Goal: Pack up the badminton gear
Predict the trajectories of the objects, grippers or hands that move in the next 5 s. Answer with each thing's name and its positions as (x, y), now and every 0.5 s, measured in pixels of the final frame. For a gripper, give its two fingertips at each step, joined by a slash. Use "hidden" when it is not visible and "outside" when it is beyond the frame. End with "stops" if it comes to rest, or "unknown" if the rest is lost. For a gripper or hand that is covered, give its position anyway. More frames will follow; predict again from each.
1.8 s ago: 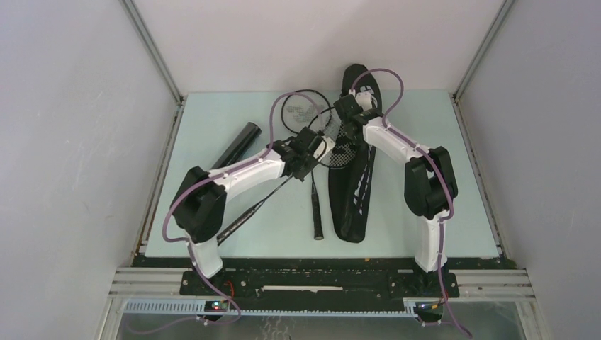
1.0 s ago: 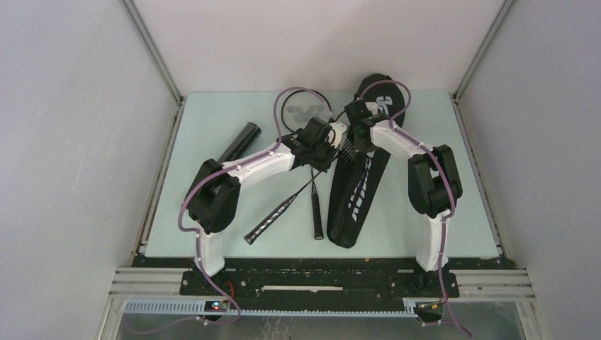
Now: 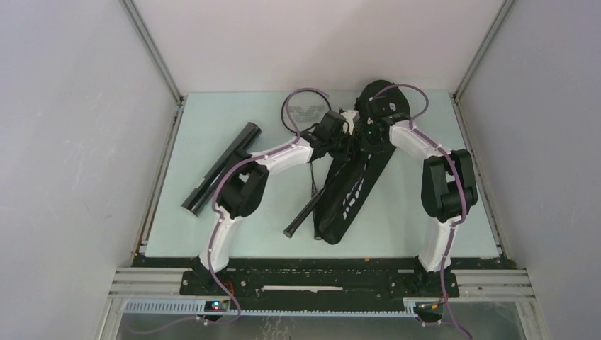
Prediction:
black Crossway racket bag: (364, 160) (368, 162) (372, 163) (374, 163) (375, 164) (376, 165) (377, 162) (381, 159) (388, 155) (396, 152) (400, 151)
badminton racket with white strings: (340, 167) (350, 163) (358, 159) (360, 158) (362, 159) (364, 160) (366, 159) (371, 155) (381, 149) (388, 146) (390, 145)
robot's left gripper: (354, 157)/(354, 157) (367, 145)/(367, 145) (350, 146)/(365, 150) (325, 179)/(337, 191) (331, 200)/(337, 207) (336, 205)/(341, 209) (345, 202)/(350, 203) (356, 203)/(360, 202) (365, 187)/(370, 187) stops
robot's right gripper: (363, 153)/(363, 153) (368, 155)/(368, 155) (374, 155)/(374, 155) (377, 154)/(377, 154) (375, 154)/(375, 154) (374, 159)/(374, 159) (372, 156)/(372, 156) (369, 153)/(371, 153) (365, 167)/(379, 164) (370, 175)/(379, 173) (383, 173)/(383, 173)

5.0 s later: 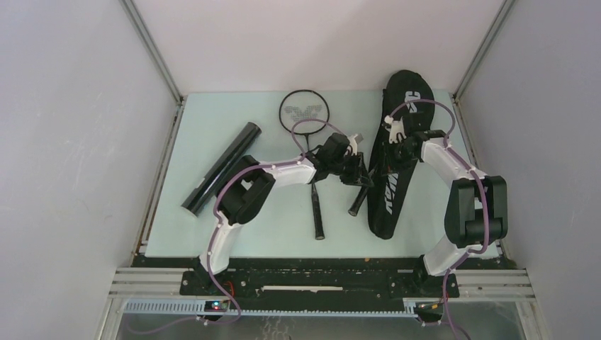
badminton racket with string logo: (310, 162) (310, 162) (310, 162) (310, 162) (310, 162) (310, 162) (309, 163) (306, 165) (295, 181) (290, 188) (290, 188)
robot's left gripper: (369, 184)/(373, 184) (377, 182)/(381, 181) (385, 185)/(389, 184) (388, 191)/(393, 189) (359, 177)/(373, 178) (316, 162)/(331, 167) (301, 147)/(313, 149) (302, 154)/(308, 155) (297, 174)/(298, 174) (285, 184)/(294, 189) (295, 171)/(302, 175)

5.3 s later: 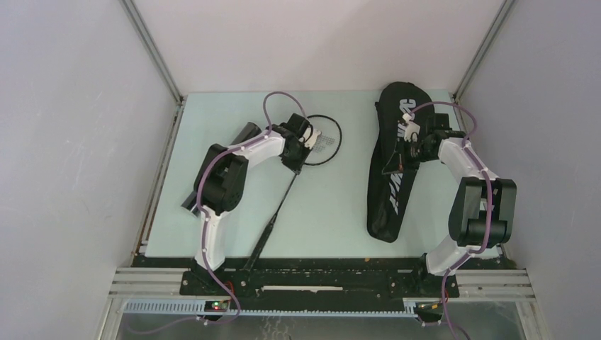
black Crossway racket bag: (399, 159) (401, 159) (401, 159) (402, 160) (402, 160) (402, 160) (405, 160) (404, 163) (395, 163) (385, 164) (381, 165)
badminton racket with string logo: (290, 188) (291, 179) (291, 180) (291, 180) (291, 180) (291, 180) (291, 180) (294, 180) (299, 186) (306, 192) (319, 185)
robot's left gripper: (298, 172)/(299, 173) (299, 168)/(299, 168) (299, 167)/(299, 167) (301, 168)/(301, 168) (299, 168)/(299, 168) (299, 167)/(299, 167) (299, 167)/(299, 167) (301, 167)/(301, 167) (311, 176)/(311, 176) (316, 183)/(316, 183) (328, 176)/(328, 176)
robot's right gripper: (383, 172)/(383, 172) (391, 172)/(391, 172) (394, 173)/(394, 173) (378, 167)/(387, 162) (368, 148)/(381, 142) (377, 142)/(387, 138) (384, 142)/(385, 141) (387, 136)/(387, 136) (373, 133)/(373, 133) (371, 133)/(371, 133) (364, 136)/(364, 136)

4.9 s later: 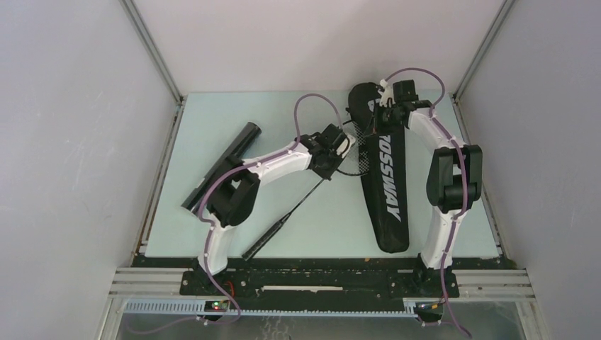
badminton racket with string logo: (317, 185) (338, 182) (351, 177) (364, 173) (370, 173) (371, 173) (371, 173) (374, 173) (376, 172) (379, 169) (381, 167)
robot's left gripper: (327, 176)/(327, 176) (347, 170)/(347, 170) (363, 165)/(363, 165) (369, 151)/(370, 150) (362, 160)/(373, 157) (350, 192)/(361, 195) (355, 226)/(365, 232) (359, 224)/(369, 230) (366, 222)/(373, 226) (359, 214)/(366, 218) (362, 210)/(368, 213)
robot's right gripper: (365, 135)/(365, 135) (361, 142)/(361, 142) (363, 139)/(363, 139) (364, 141)/(364, 141) (368, 135)/(368, 135) (369, 134)/(369, 134) (369, 134)/(369, 134) (370, 133)/(370, 133) (373, 134)/(373, 134) (373, 142)/(373, 142) (373, 137)/(383, 140)

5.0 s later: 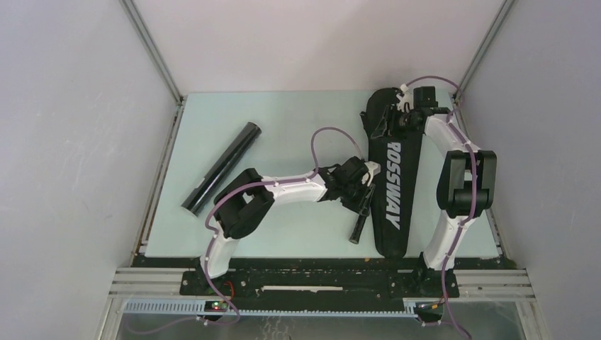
badminton racket with string logo: (381, 167) (384, 165) (385, 164) (385, 164) (385, 164) (386, 163) (390, 162) (394, 163) stops
robot's left gripper: (362, 210)/(368, 213) (364, 206)/(370, 208) (364, 206)/(369, 209) (366, 207)/(371, 209) (364, 207)/(369, 208) (364, 206)/(369, 207) (368, 204)/(373, 204) (378, 205)/(382, 205) (378, 205)/(383, 206) (381, 206)/(385, 207) (387, 203)/(392, 203)
robot's right gripper: (373, 137)/(383, 140) (407, 160)/(421, 162) (386, 211)/(398, 205) (371, 214)/(383, 204) (374, 215)/(387, 206) (385, 210)/(385, 210) (383, 198)/(383, 198) (382, 198)/(382, 198) (384, 198)/(384, 198) stops

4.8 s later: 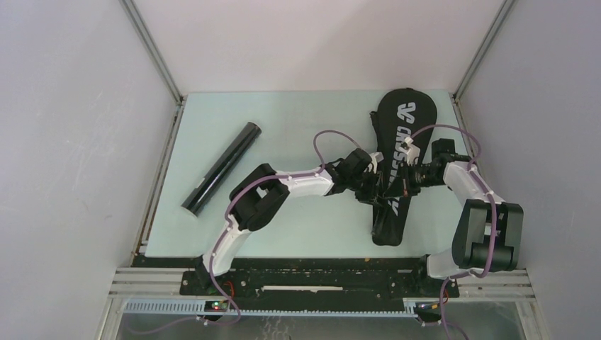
black Crossway racket bag: (401, 161) (402, 161) (402, 161) (403, 160) (403, 158) (403, 161) (405, 164) (405, 164) (406, 163) (385, 160) (352, 160)
badminton racket with string logo: (397, 162) (399, 162) (399, 162) (400, 161) (400, 160) (401, 163) (404, 166) (403, 166) (403, 165) (383, 162) (350, 160)
robot's left gripper: (383, 205)/(388, 205) (388, 206)/(393, 205) (387, 211)/(396, 207) (381, 219)/(390, 218) (362, 193)/(373, 198) (369, 184)/(381, 189) (377, 171)/(389, 175) (383, 167)/(393, 169) (388, 172)/(391, 173) (375, 168)/(375, 168) (346, 161)/(346, 161)
robot's right gripper: (383, 195)/(383, 195) (384, 195)/(384, 195) (388, 197)/(388, 197) (393, 194)/(393, 194) (392, 193)/(392, 193) (394, 196)/(394, 196) (400, 201)/(400, 201) (401, 200)/(401, 200) (403, 195)/(403, 195) (405, 191)/(405, 191) (387, 187)/(387, 187)

